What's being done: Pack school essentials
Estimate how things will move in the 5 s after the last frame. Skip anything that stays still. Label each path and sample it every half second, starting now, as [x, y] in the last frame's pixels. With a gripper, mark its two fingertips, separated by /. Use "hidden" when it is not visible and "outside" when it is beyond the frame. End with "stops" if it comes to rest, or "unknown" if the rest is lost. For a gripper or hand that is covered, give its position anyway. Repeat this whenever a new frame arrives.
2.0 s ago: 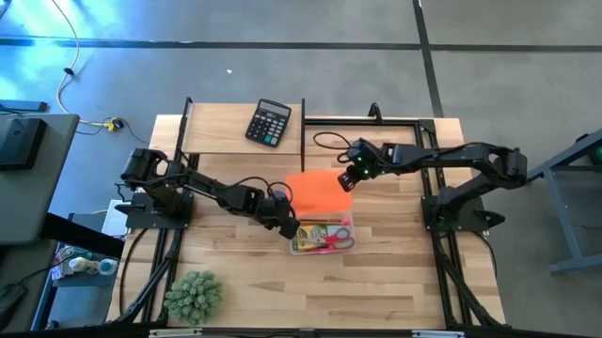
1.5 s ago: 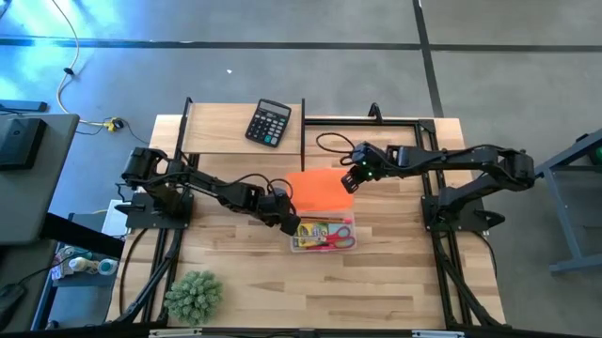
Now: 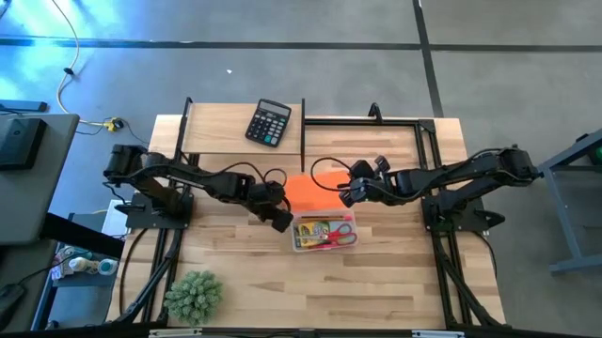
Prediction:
robot's left gripper: [280, 221]/[289, 227] [273, 203]/[280, 210] [276, 179]/[284, 183] [287, 178]/[293, 183] [290, 184]/[294, 190] [291, 191]/[296, 197] stops
robot's right gripper: [348, 173]/[349, 172] [348, 174]/[349, 174] [349, 174]/[350, 173] [348, 176]/[349, 175] [348, 177]/[348, 176] [347, 178]/[348, 177] [345, 180]/[347, 178] [343, 177]/[349, 171] [343, 231]/[346, 224] [336, 274]/[341, 269] [327, 267]/[332, 262]

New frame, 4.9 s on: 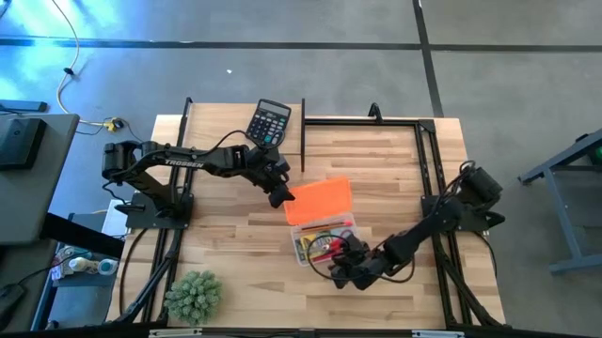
clear pencil box with orange lid: [322, 222] [320, 220] [319, 218] [317, 217] [315, 217] [312, 211] [312, 210] [312, 210] [313, 213] [315, 216] [316, 219]
robot's left gripper: [291, 195]/[294, 200] [291, 196]/[293, 201] [291, 196]/[294, 204] [291, 201]/[293, 210] [287, 201]/[290, 211] [283, 191]/[286, 203] [284, 190]/[287, 202] [286, 189]/[289, 200] [286, 200]/[288, 211] [285, 209]/[286, 221] [282, 206]/[285, 219]
robot's right gripper: [329, 268]/[334, 263] [323, 258]/[328, 254] [321, 256]/[327, 252] [319, 250]/[325, 246] [318, 247]/[324, 244] [317, 244]/[323, 241] [316, 244]/[322, 241] [316, 243]/[322, 240] [316, 243]/[322, 240] [315, 245]/[321, 241] [320, 251]/[325, 248]

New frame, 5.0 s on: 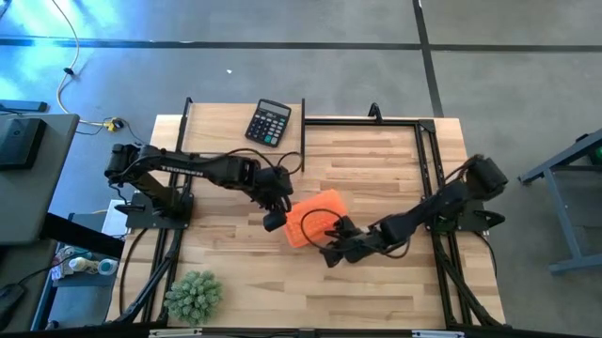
robot's left gripper: [282, 206]/[285, 219] [272, 210]/[279, 223] [264, 222]/[272, 234] [271, 224]/[281, 234] [272, 214]/[282, 223] [272, 206]/[281, 216] [270, 210]/[278, 221] [269, 201]/[278, 211] [299, 201]/[300, 206] [299, 208]/[299, 208] [298, 218]/[298, 218]
robot's right gripper: [320, 251]/[325, 248] [342, 206]/[348, 203] [352, 192]/[360, 190] [348, 203]/[354, 199] [348, 214]/[355, 211] [349, 223]/[357, 220] [355, 219]/[362, 216] [343, 203]/[349, 200] [333, 199]/[334, 198] [330, 215]/[330, 215] [333, 223]/[333, 223]

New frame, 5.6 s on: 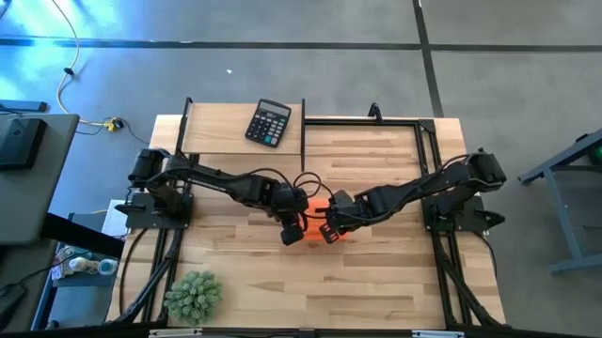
robot's left gripper: [298, 221]/[298, 221] [297, 224]/[297, 224] [297, 224]/[297, 224] [297, 226]/[297, 226] [296, 226]/[296, 226] [292, 218]/[292, 218] [268, 230]/[268, 230] [269, 234]/[269, 234] [272, 223]/[272, 223] [276, 215]/[276, 215] [278, 209]/[278, 209]
robot's right gripper: [334, 226]/[334, 226] [336, 227]/[336, 227] [336, 228]/[336, 228] [338, 227]/[338, 227] [338, 222]/[338, 222] [335, 215]/[335, 215] [338, 188]/[338, 188] [332, 190]/[332, 190] [332, 196]/[332, 196] [334, 201]/[334, 201] [335, 203]/[335, 203]

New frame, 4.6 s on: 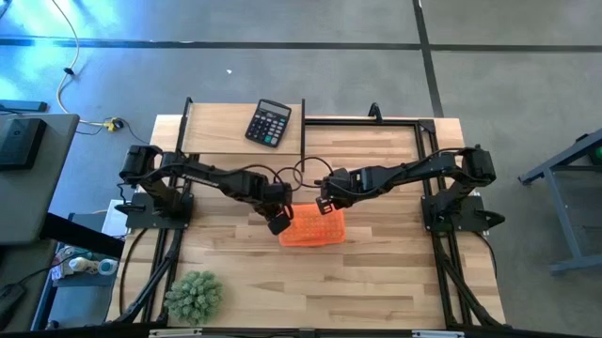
robot's left gripper: [277, 214]/[277, 214] [278, 210]/[278, 210] [273, 203]/[273, 203] [270, 192]/[270, 192] [252, 197]/[252, 197] [235, 199]/[235, 199] [234, 196]/[234, 196] stops
robot's right gripper: [334, 202]/[334, 202] [336, 202]/[336, 202] [337, 190]/[337, 190] [335, 177]/[335, 177] [338, 171]/[338, 171] [341, 164]/[341, 164] [369, 143]/[369, 143] [410, 141]/[410, 141] [396, 168]/[396, 168] [386, 190]/[386, 190] [379, 199]/[379, 199]

